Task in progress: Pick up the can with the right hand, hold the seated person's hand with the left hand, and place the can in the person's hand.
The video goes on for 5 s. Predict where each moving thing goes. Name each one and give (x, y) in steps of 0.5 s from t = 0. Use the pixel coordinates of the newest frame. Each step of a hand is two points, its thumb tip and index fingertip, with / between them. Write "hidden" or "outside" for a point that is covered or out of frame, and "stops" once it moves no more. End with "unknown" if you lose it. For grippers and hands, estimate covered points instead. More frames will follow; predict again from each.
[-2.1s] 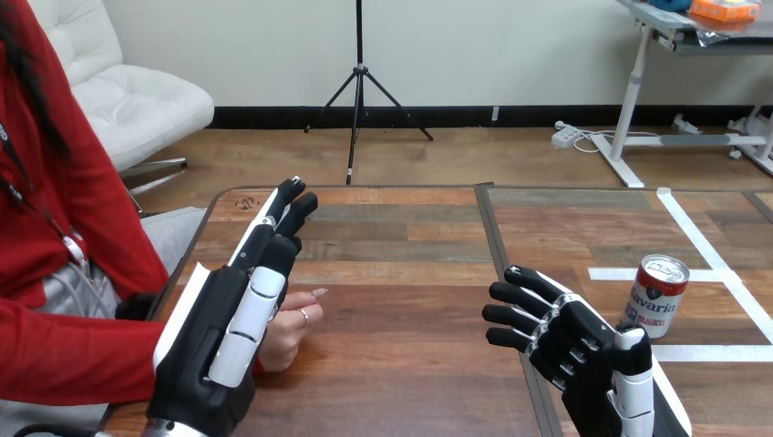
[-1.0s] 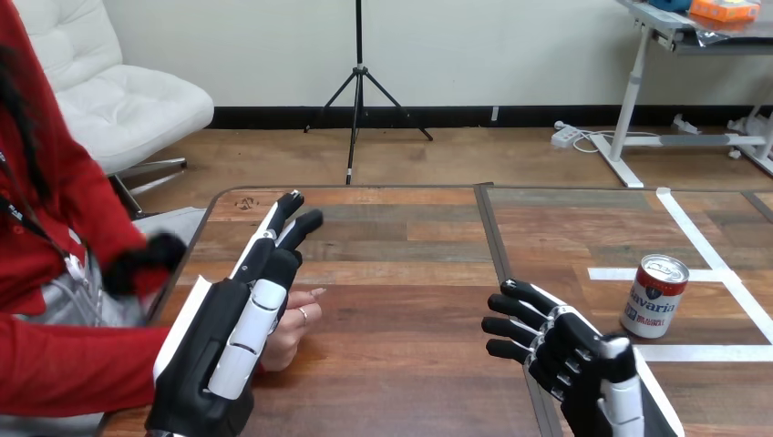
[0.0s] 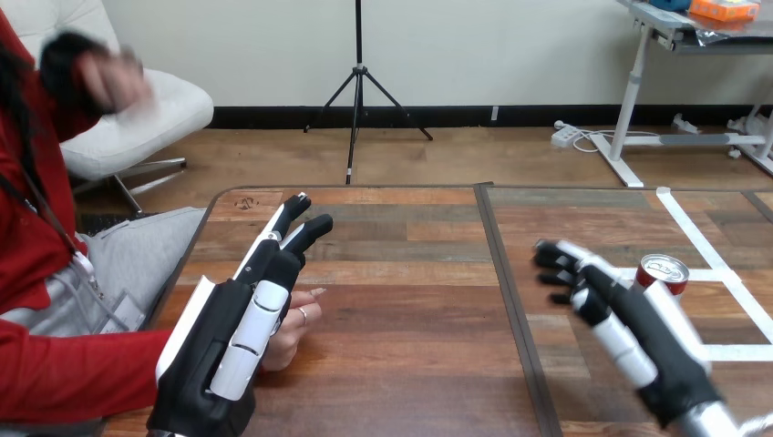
left robot hand: (292, 254)/(304, 194) (292, 254)/(313, 199) (292, 255)/(323, 206) (293, 256)/(329, 212) (294, 257)/(332, 214) (296, 257)/(335, 216) (297, 255)/(336, 215) (299, 254)/(338, 214) (299, 253)/(340, 215) stops
right robot hand: (576, 296)/(536, 246) (598, 252)/(586, 205) (620, 210)/(630, 163) (639, 184)/(666, 139) (646, 195)/(687, 150) (643, 226)/(696, 185) (641, 268)/(698, 225) (629, 290)/(688, 253) (618, 292)/(677, 259) (612, 288)/(671, 256) (609, 289)/(670, 257)

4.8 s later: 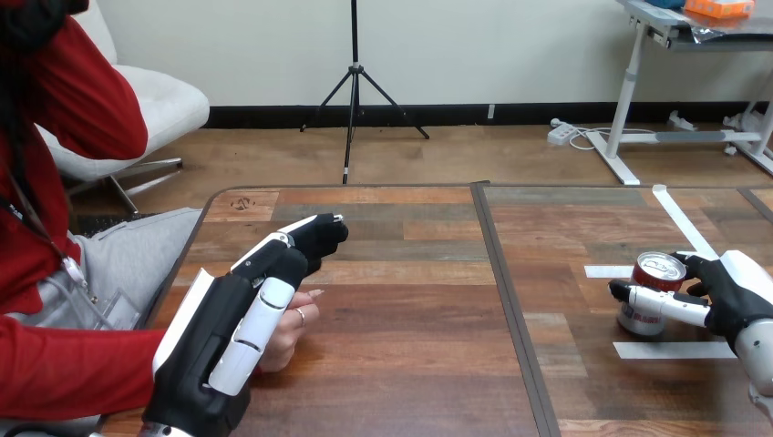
red and white beverage can: (653, 296) (652, 295) (646, 293) (642, 293) (641, 294) (639, 295) (642, 296) (640, 296) (632, 287) (617, 261) (609, 241)
left robot hand: (296, 252)/(342, 218) (296, 252)/(343, 220) (297, 251)/(346, 221) (297, 251)/(348, 223) (296, 250)/(349, 225) (296, 250)/(350, 228) (302, 252)/(351, 232) (320, 260)/(348, 243) (349, 305)/(330, 252) (343, 337)/(310, 226) (332, 342)/(309, 216)
right robot hand: (610, 287)/(670, 256) (608, 291)/(669, 257) (605, 292)/(660, 255) (608, 295)/(650, 252) (605, 295)/(645, 251) (601, 295)/(640, 250) (603, 297)/(638, 250) (603, 300)/(633, 250) (594, 293)/(621, 240) (581, 272)/(600, 214) (572, 254)/(587, 206)

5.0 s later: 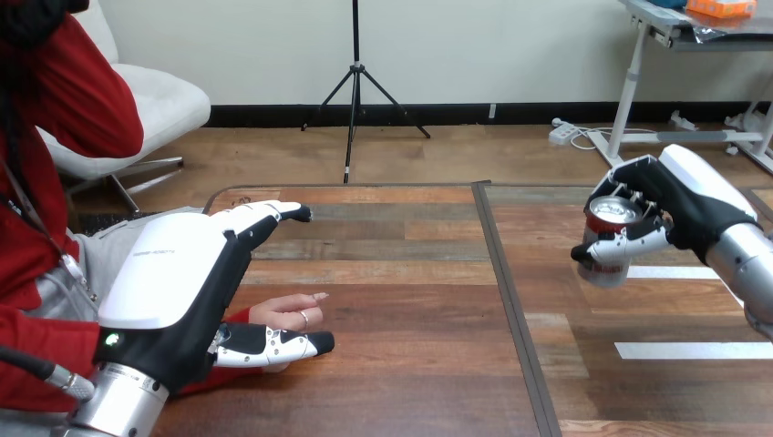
red and white beverage can: (609, 241) (608, 236) (607, 232) (606, 231) (605, 228) (604, 226) (602, 223) (601, 221) (599, 220) stops
left robot hand: (332, 342)/(309, 216) (311, 350)/(297, 228) (295, 359)/(286, 242) (288, 371)/(278, 260) (278, 380)/(269, 273) (271, 383)/(266, 282) (268, 379)/(266, 284) (269, 372)/(266, 281) (271, 367)/(271, 289) (275, 362)/(273, 295) (273, 363)/(269, 296)
right robot hand: (572, 254)/(587, 206) (571, 248)/(585, 202) (570, 244)/(584, 199) (569, 241)/(582, 197) (568, 239)/(581, 196) (567, 237)/(580, 193) (565, 234)/(578, 190) (564, 232)/(578, 189) (562, 231)/(576, 187) stops
human hand on the right: (326, 296)/(318, 309) (334, 302)/(324, 315) (342, 308)/(331, 321) (350, 314)/(338, 326) (354, 317)/(342, 329) (356, 319)/(345, 331) (361, 321)/(348, 333) (364, 322)/(351, 334) (373, 323)/(357, 336) stops

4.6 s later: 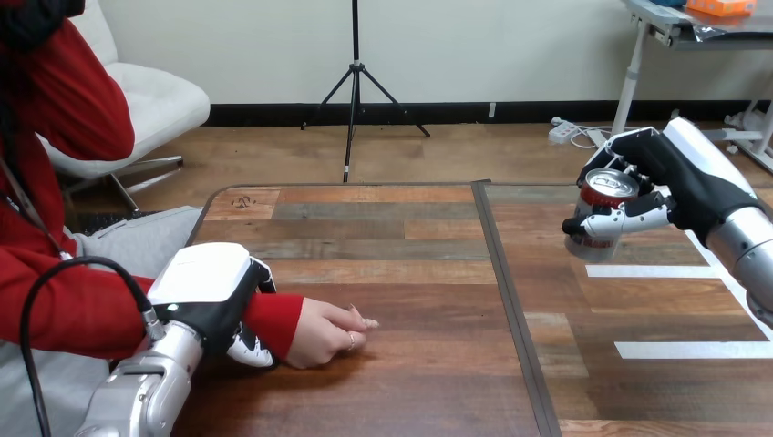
red and white beverage can: (600, 215) (601, 215) (601, 215) (601, 215) (601, 215) (601, 215) (596, 220) (585, 227) (568, 232) (545, 232) (513, 227)
left robot hand: (275, 361)/(273, 296) (272, 364)/(268, 296) (269, 366)/(263, 297) (270, 369)/(262, 300) (279, 380)/(264, 307) (285, 389)/(271, 313) (293, 382)/(277, 308) (300, 371)/(282, 297) (307, 359)/(285, 286) (310, 352)/(287, 279) (316, 348)/(292, 275)
right robot hand: (563, 226)/(577, 182) (563, 226)/(578, 182) (564, 226)/(578, 182) (564, 226)/(579, 183) (565, 226)/(580, 183) (564, 225)/(579, 184) (559, 228)/(574, 187) (549, 234)/(564, 193) (532, 240)/(548, 198) (511, 241)/(524, 200) (480, 237)/(491, 193)
human hand on the left: outside outside outside outside outside (20, 111)/(58, 83) (95, 262)/(126, 279) (137, 304)/(155, 305) outside outside outside
human hand on the right: (377, 324)/(362, 337) (374, 319)/(362, 331) (371, 315)/(361, 326) (366, 304)/(360, 318) (369, 307)/(366, 321) (378, 315)/(383, 328) (383, 300)/(398, 320) (386, 282)/(412, 311) (387, 265)/(424, 301) (387, 255)/(429, 293) (390, 252)/(436, 288)

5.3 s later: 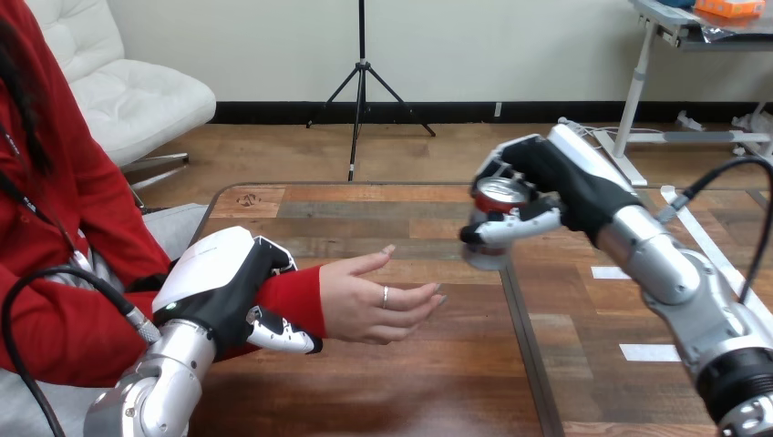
red and white beverage can: (494, 225) (467, 225) (442, 226) (424, 231) (415, 237) (411, 238) (411, 238) (411, 238) (408, 235) (411, 224) (420, 214)
left robot hand: (320, 345)/(296, 272) (325, 341)/(300, 267) (330, 337)/(304, 262) (335, 331)/(308, 256) (336, 329)/(308, 255) (336, 328)/(308, 255) (335, 329)/(307, 255) (335, 330)/(307, 255) (344, 329)/(321, 249) (376, 302)/(350, 219) (429, 241)/(394, 163)
right robot hand: (461, 234)/(472, 191) (434, 236)/(444, 191) (409, 239)/(419, 194) (391, 246)/(399, 202) (380, 252)/(388, 210) (376, 254)/(384, 212) (375, 254)/(382, 212) (374, 254)/(382, 212) (371, 246)/(379, 209) (365, 226)/(372, 199) (360, 197)/(366, 164)
human hand on the right: (393, 247)/(438, 286) (391, 238)/(446, 284) (390, 229)/(450, 277) (389, 225)/(450, 266) (388, 232)/(446, 262) (386, 235)/(440, 260) (385, 235)/(437, 260) (384, 235)/(435, 260) (380, 234)/(434, 257) (380, 227)/(436, 246) (386, 221)/(443, 239)

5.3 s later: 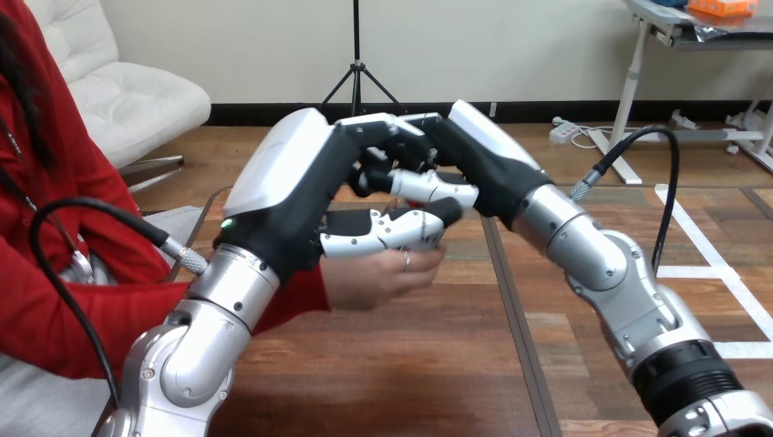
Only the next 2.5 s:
red and white beverage can: (423, 216) (395, 245) (353, 268) (302, 279) (280, 293) hidden
left robot hand: (460, 206)/(426, 136) (466, 236)/(435, 151) (461, 264)/(433, 162) (428, 249)/(422, 170) (384, 240)/(401, 180) (339, 250)/(371, 230)
right robot hand: (361, 179)/(368, 130) (387, 176)/(381, 137) (415, 188)/(395, 151) (459, 190)/(424, 141) (521, 238)/(453, 168) (563, 309)/(480, 235)
human hand on the right: (389, 226)/(443, 245) (363, 248)/(411, 271) (324, 267)/(366, 294) (284, 278)/(321, 303) (268, 290)/(300, 314) (271, 291)/(291, 314)

